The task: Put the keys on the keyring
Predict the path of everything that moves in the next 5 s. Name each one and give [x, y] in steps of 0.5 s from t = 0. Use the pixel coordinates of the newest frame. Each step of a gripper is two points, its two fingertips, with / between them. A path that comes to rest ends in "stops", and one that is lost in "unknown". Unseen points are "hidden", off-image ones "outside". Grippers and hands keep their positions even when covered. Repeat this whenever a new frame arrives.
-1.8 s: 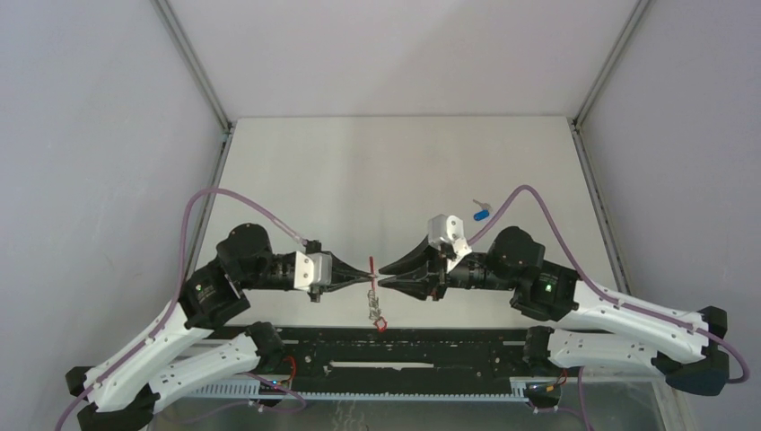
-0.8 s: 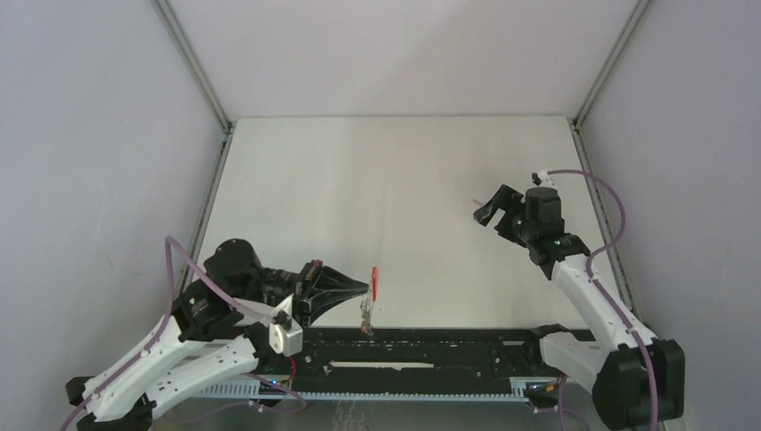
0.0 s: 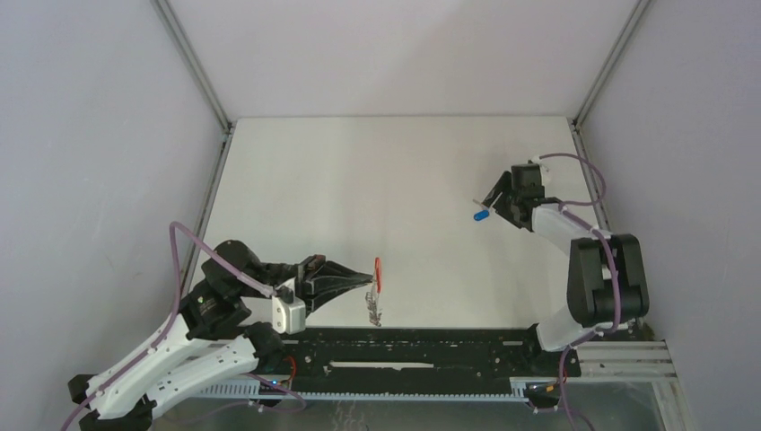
key with blue tag: [482, 211] [482, 211] [464, 223] [445, 236] [426, 249] [416, 255] [417, 274] stops
robot's right gripper: [486, 203]/[506, 216] [487, 198]/[499, 206] [482, 205]/[491, 211] [474, 211]/[474, 211] [429, 241]/[429, 241] [415, 252]/[415, 252] [415, 267]/[426, 259] [417, 248]/[440, 244] [415, 264]/[429, 262] [409, 268]/[417, 267] [415, 272]/[421, 271]

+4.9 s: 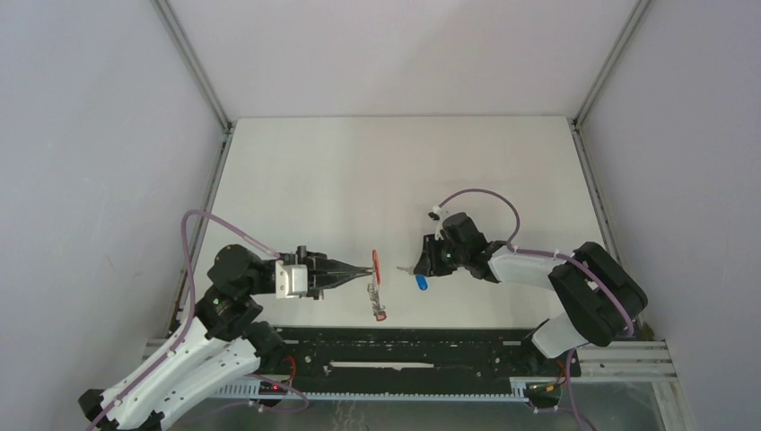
keyring with red handle: [376, 285] [377, 285] [377, 285] [378, 286] [377, 292] [376, 299] [375, 306] [372, 309] [372, 308] stops
robot's left gripper: [372, 270]/[372, 270] [372, 269]/[372, 269] [372, 267]/[372, 267] [376, 270]/[376, 270] [380, 282]/[380, 282] [378, 292]/[378, 292] [370, 297]/[370, 297] [368, 299]/[368, 299] [368, 296]/[368, 296] stops
robot's right gripper: [414, 272]/[421, 271] [416, 271]/[419, 271] [417, 270]/[417, 270] [415, 262]/[415, 262] [413, 269]/[413, 269] [406, 286]/[406, 286] [414, 287]/[414, 287] [424, 285]/[424, 285] [425, 279]/[427, 277] [412, 261]/[435, 255] [416, 255]/[435, 257]

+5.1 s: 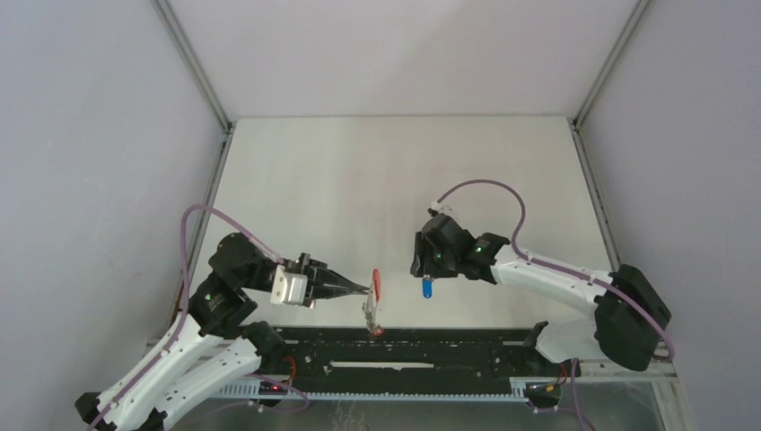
robot's right gripper: [414, 270]/[433, 270] [423, 271]/[437, 271] [424, 274]/[430, 274] [427, 276]/[427, 276] [427, 277]/[427, 277] [434, 273]/[434, 273] [428, 275]/[436, 273] [426, 275]/[433, 273] stops

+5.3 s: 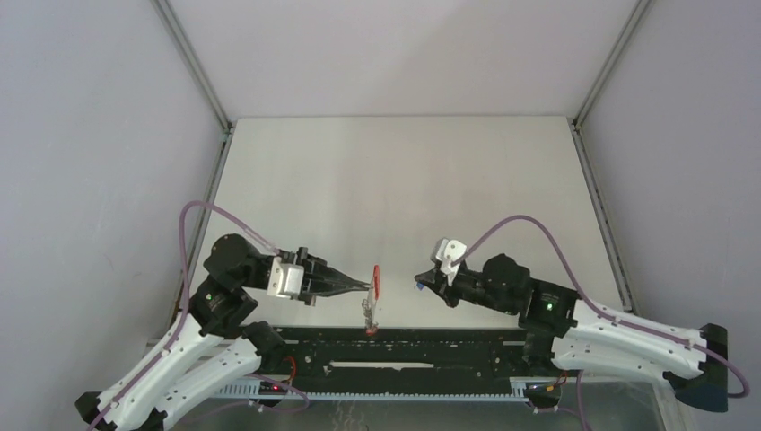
keyring with red handle: [372, 299] [375, 300] [378, 304] [382, 313] [386, 322] [386, 325] [386, 321] stops
key with blue tag: [420, 285] [410, 286] [406, 289] [403, 297] [399, 304] [395, 305] stops
robot's left gripper: [369, 286]/[369, 286] [371, 288]/[371, 288] [373, 299]/[373, 299] [382, 309]/[382, 309] stops
robot's right gripper: [416, 278]/[416, 278] [407, 277]/[407, 277] [405, 289]/[405, 289] [405, 302]/[405, 302] [402, 307]/[402, 307] [392, 308]/[392, 308] stops

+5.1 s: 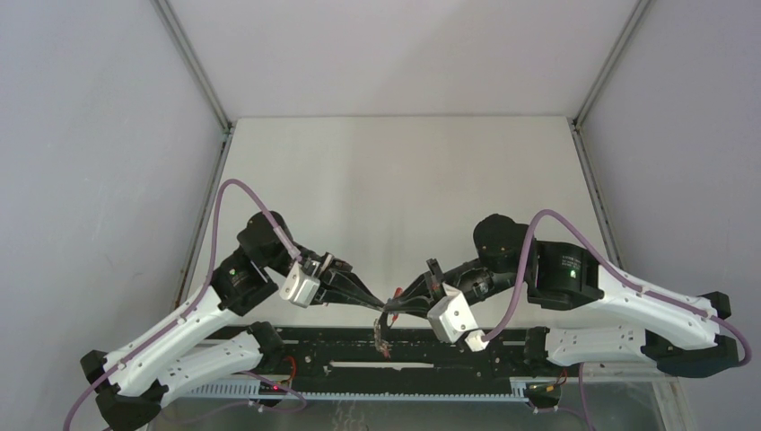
key with blue tag: [391, 304] [390, 302] [391, 303] [392, 304] [392, 306] [391, 305] [386, 305] [382, 302] [380, 293] [383, 277] [378, 277]
robot's left gripper: [383, 308]/[383, 308] [384, 307]/[384, 307] [383, 307]/[383, 307] [384, 307]/[384, 307] [384, 307]/[384, 307] [384, 306]/[384, 306] [384, 308]/[384, 308] [384, 308]/[384, 308] [385, 301]/[385, 301] [387, 286]/[387, 286] [386, 286]/[386, 286]
robot's right gripper: [386, 309]/[386, 309] [383, 306]/[383, 306] [390, 304]/[390, 304] [393, 308]/[393, 308] [390, 308]/[390, 308] [387, 308]/[387, 308] [381, 309]/[381, 309] [375, 301]/[375, 301] [376, 292]/[376, 292] [374, 280]/[370, 264] [377, 277]/[372, 262]

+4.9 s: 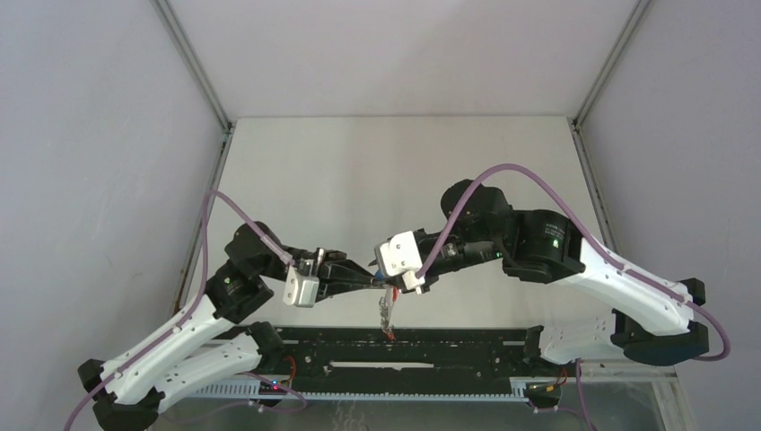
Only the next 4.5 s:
keyring with red handle: [388, 307] [388, 304] [390, 291] [390, 283] [390, 281] stops
key with blue tag: [379, 277] [374, 273] [372, 266] [370, 254] hidden hidden hidden hidden hidden [366, 251]
robot's left gripper: [386, 286]/[386, 286] [385, 287]/[385, 287] [387, 279]/[387, 279] [386, 259]/[386, 259] stops
robot's right gripper: [375, 278]/[371, 263] [376, 279]/[372, 264] [380, 240]/[379, 220] [388, 271]/[385, 253] [382, 264]/[381, 255] [383, 261]/[382, 252] [382, 257]/[381, 251] [383, 253]/[383, 253] [384, 254]/[384, 250] [389, 256]/[389, 246]

